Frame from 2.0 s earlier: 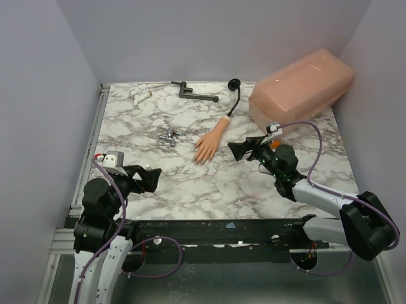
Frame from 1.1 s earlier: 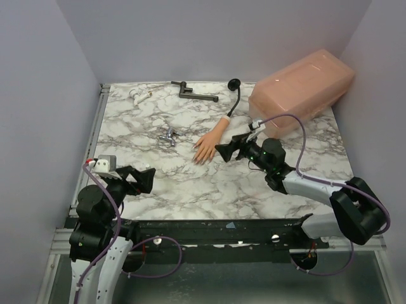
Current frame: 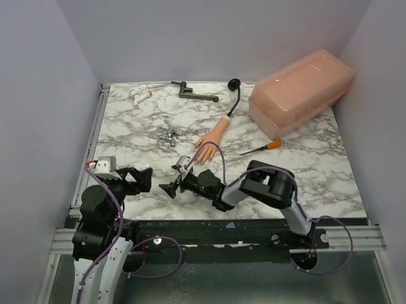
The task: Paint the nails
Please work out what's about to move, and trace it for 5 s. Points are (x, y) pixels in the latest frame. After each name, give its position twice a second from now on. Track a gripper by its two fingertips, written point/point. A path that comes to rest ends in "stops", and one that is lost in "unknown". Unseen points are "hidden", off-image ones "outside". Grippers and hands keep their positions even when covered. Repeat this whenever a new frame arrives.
nail polish bottle: (148, 170) (148, 170) hidden hidden hidden (175, 174) (193, 180) (205, 187) (203, 202) (197, 205) (201, 205)
white brush cap: (148, 167) (148, 167) (148, 167) (148, 167) (159, 169) (174, 170) (193, 175) (206, 182) (202, 196) (195, 199) (198, 200)
robot's left gripper: (128, 168)/(150, 167) (127, 168)/(149, 167) (126, 168)/(148, 167) (125, 168)/(148, 167) (125, 168)/(148, 167) (129, 167)/(151, 168) (149, 165)/(168, 173) (171, 173)/(180, 190) (179, 184)/(180, 205) (181, 188)/(180, 208) (184, 189)/(182, 211)
robot's right gripper: (159, 186)/(171, 168) (147, 178)/(161, 164) (146, 177)/(157, 167) (149, 174)/(152, 170) (157, 176)/(160, 173) (172, 174)/(175, 171) (195, 181)/(198, 176) (205, 195)/(206, 190) (203, 209)/(203, 204) (198, 211)/(197, 206) (203, 211)/(203, 206)

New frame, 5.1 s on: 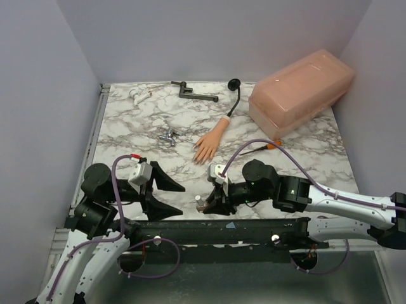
nail polish bottle: (202, 205) (206, 206) (206, 204) (205, 204) (204, 203) (203, 200) (203, 196) (204, 191) (206, 188) (204, 186) (204, 185)
white brush cap: (199, 200) (201, 201) (201, 200) (200, 199) (199, 199) (198, 196) (198, 193) (198, 189) (200, 186) (197, 184) (196, 181)
robot's left gripper: (185, 190)/(183, 210) (193, 189)/(192, 204) (199, 188)/(198, 201) (201, 193)/(200, 204) (201, 194)/(201, 203) (201, 197)/(201, 201) (200, 187)/(201, 190) (198, 183)/(200, 185) (199, 185)/(201, 187) (195, 181)/(197, 182) (195, 176)/(197, 178)
robot's right gripper: (203, 211)/(203, 206) (208, 211)/(208, 206) (208, 209)/(208, 204) (207, 209)/(207, 204) (204, 208)/(204, 203) (203, 207)/(204, 202) (203, 196)/(204, 191) (199, 190)/(201, 185) (203, 191)/(205, 186) stops

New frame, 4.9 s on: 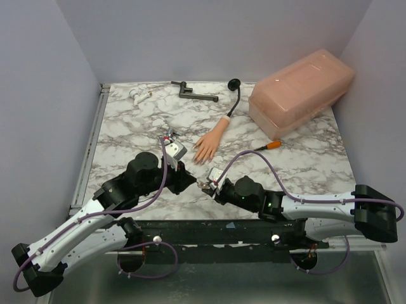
nail polish bottle: (204, 186) (204, 184) (207, 182) (216, 175) (222, 172) (225, 170) stops
white brush cap: (195, 181) (199, 179) (195, 174) (193, 164) (189, 160) (193, 160) hidden hidden hidden hidden hidden
robot's left gripper: (194, 176)/(196, 178) (198, 174)/(200, 176) (193, 170)/(196, 172) (191, 160)/(193, 162) (185, 156)/(187, 157) (190, 157)/(193, 158) (197, 153)/(200, 154) (198, 157)/(201, 158) (204, 158)/(206, 159) (208, 156)/(211, 157) (208, 156)/(210, 157)
robot's right gripper: (202, 188)/(205, 184) (203, 187)/(205, 183) (206, 186)/(208, 181) (216, 176)/(219, 172) (217, 174)/(220, 171) (222, 173)/(226, 170) (226, 168)/(230, 165) (224, 170)/(228, 167) stops

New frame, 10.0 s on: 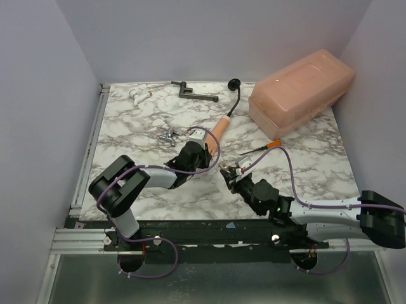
robot's left gripper: (208, 155)/(210, 155) (206, 157)/(209, 157) (203, 158)/(206, 158) (206, 151)/(209, 152) (205, 155)/(208, 155) (205, 156)/(208, 156) (205, 156)/(208, 157) (204, 157)/(207, 158) (203, 158)/(206, 158) (200, 160)/(203, 160) (200, 156)/(203, 157)

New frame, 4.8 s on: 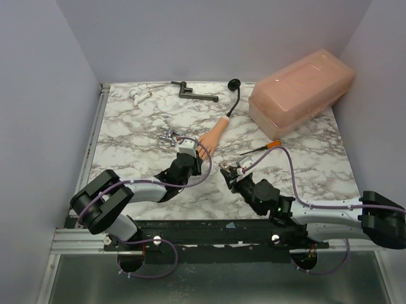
robot's left gripper: (199, 158)/(201, 159) (204, 154)/(206, 154) (205, 156)/(207, 156) (204, 158)/(207, 158) (204, 158)/(207, 159) (202, 160)/(205, 160) (201, 161)/(203, 161) (205, 155)/(208, 155) stops

